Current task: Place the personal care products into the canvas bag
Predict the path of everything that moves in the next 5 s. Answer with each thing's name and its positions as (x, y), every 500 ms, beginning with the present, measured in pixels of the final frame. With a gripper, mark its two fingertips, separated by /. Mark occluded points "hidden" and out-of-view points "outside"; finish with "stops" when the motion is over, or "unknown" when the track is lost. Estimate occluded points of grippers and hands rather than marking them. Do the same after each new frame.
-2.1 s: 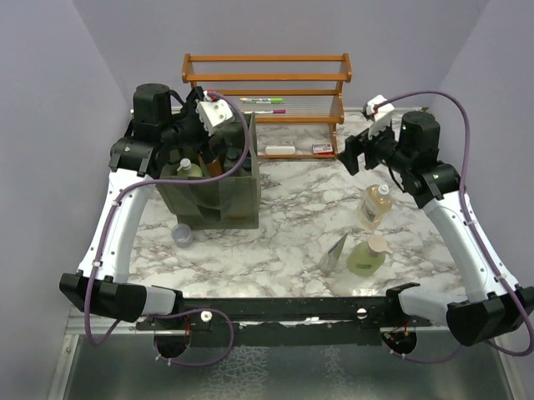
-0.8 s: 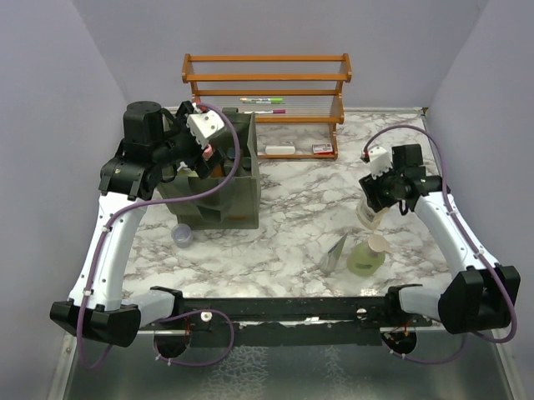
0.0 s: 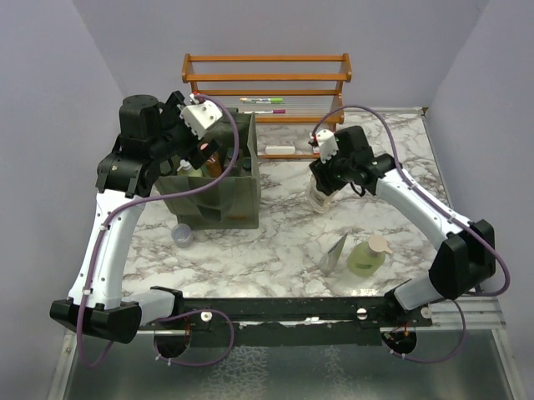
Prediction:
clear bottle with white cap: (320, 192) (315, 192) (315, 193) (313, 194) (312, 196) (310, 198) (310, 198) (310, 198) (311, 198) stops
robot's left gripper: (191, 116)/(215, 144) (192, 115)/(216, 144) (192, 116)/(216, 144) (192, 116)/(216, 144) (192, 118)/(216, 146) (193, 121)/(216, 149) (193, 121)/(216, 149) (194, 121)/(217, 149) (199, 125)/(220, 154) (208, 134)/(225, 164) (219, 148)/(231, 181)
robot's right gripper: (319, 186)/(331, 177) (308, 187)/(323, 176) (304, 188)/(327, 170) (305, 201)/(326, 183) (305, 210)/(322, 193) (311, 205)/(328, 180) (308, 202)/(321, 175) (301, 191)/(320, 168) (304, 192)/(326, 174) (312, 194)/(330, 180) (309, 199)/(326, 185)

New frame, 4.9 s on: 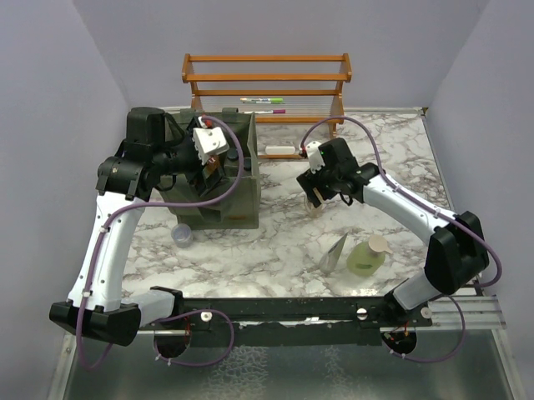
clear bottle with white cap: (314, 196) (314, 195) (317, 194) (321, 196) (324, 198) (327, 197) (333, 194) (336, 194) (339, 193) stops
olive canvas bag: (210, 175) (210, 175) (210, 175) (210, 175) (211, 175) (213, 175) (217, 175) (225, 175) (238, 175) (249, 175) (245, 175)
robot's left gripper: (217, 147)/(230, 179) (230, 150)/(242, 179) (238, 130)/(258, 142) (250, 140)/(260, 144) (257, 143)/(258, 143) (269, 145)/(269, 145) (279, 146)/(280, 146) (288, 147)/(288, 147) (303, 146)/(303, 146) (312, 145)/(313, 145) (307, 141)/(319, 149)
robot's right gripper: (310, 198)/(328, 184) (311, 197)/(323, 187) (313, 196)/(324, 185) (318, 195)/(329, 184) (321, 199)/(331, 188) (323, 197)/(334, 186) (330, 194)/(341, 184) (335, 193)/(346, 183) (336, 193)/(348, 184) stops

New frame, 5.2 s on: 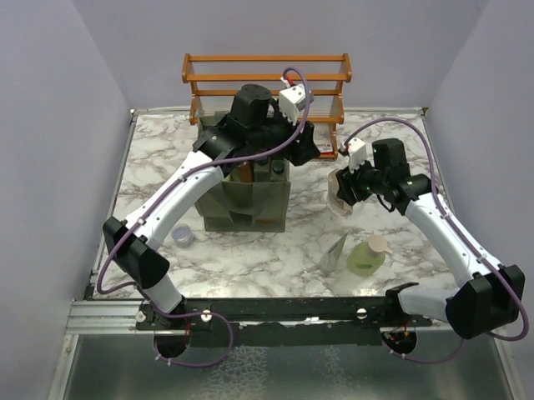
clear bottle with white cap: (341, 193) (322, 161) (302, 129) (259, 131) (227, 161) (223, 175) (221, 178) (219, 179) (218, 181) (218, 184) (220, 188)
robot's left gripper: (304, 138)/(320, 153) (271, 117)/(288, 138) (197, 103)/(223, 118) (169, 113)/(195, 119) (158, 113)/(185, 118) stops
robot's right gripper: (339, 193)/(350, 184) (333, 173)/(342, 160) (320, 125)/(330, 110) (255, 126)/(261, 109) (230, 165)/(232, 150) (229, 179)/(229, 164) (227, 181)/(227, 167) (223, 181)/(224, 167) (219, 183)/(219, 170) (222, 190)/(222, 178) (223, 191)/(222, 178)

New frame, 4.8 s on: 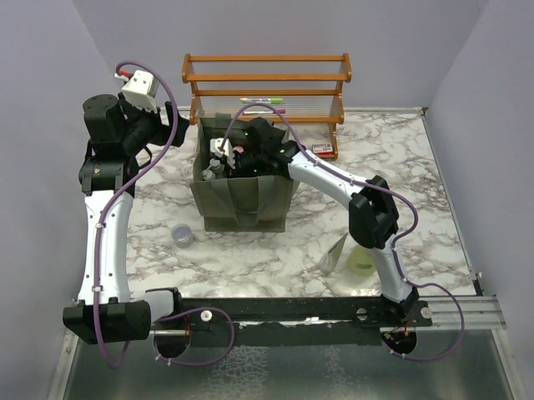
clear bottle with white cap: (219, 187) (222, 190) (223, 191) (226, 192) (235, 193) (239, 193) stops
robot's right gripper: (222, 191)/(222, 178) (226, 194)/(226, 179) (224, 189)/(224, 168) (222, 188)/(223, 165) (220, 185)/(222, 159) (219, 184)/(221, 158) (216, 176)/(219, 148) (214, 162)/(219, 132) (228, 143)/(237, 110) (295, 155)/(308, 120) (352, 212)/(365, 179)

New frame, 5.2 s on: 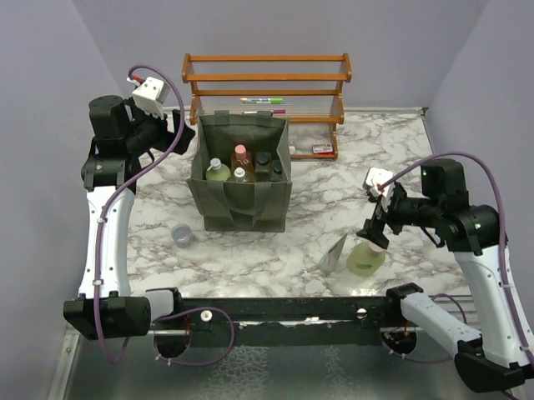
green bottle with beige pump: (367, 257) (367, 257) (367, 257) (367, 257) (365, 256) (363, 222) (359, 183) (351, 145) (333, 131) (310, 126) (288, 124)
robot's right gripper: (357, 232)/(368, 199) (366, 258)/(378, 231) (371, 256)/(381, 238) (370, 253)/(377, 238) (368, 251)/(375, 237) (365, 223)/(373, 210) (357, 172)/(367, 158) (349, 127)/(360, 113) (322, 112)/(333, 96) (297, 110)/(307, 93) (277, 98)/(287, 80)

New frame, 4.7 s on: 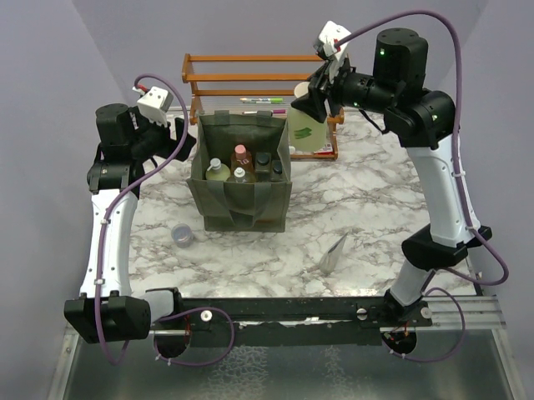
green bottle with beige pump: (306, 122) (275, 126) (251, 147) (252, 161) (254, 171) (257, 176) (258, 181) (259, 184) (260, 188) hidden hidden
robot's right gripper: (292, 102)/(302, 84) (259, 108)/(268, 89) (237, 130)/(243, 110) (238, 153)/(242, 135) (243, 165)/(246, 148) (247, 165)/(250, 148) (248, 172)/(250, 155) (247, 178)/(250, 163) (251, 185)/(253, 170) (253, 187)/(255, 172) (255, 191)/(257, 176)

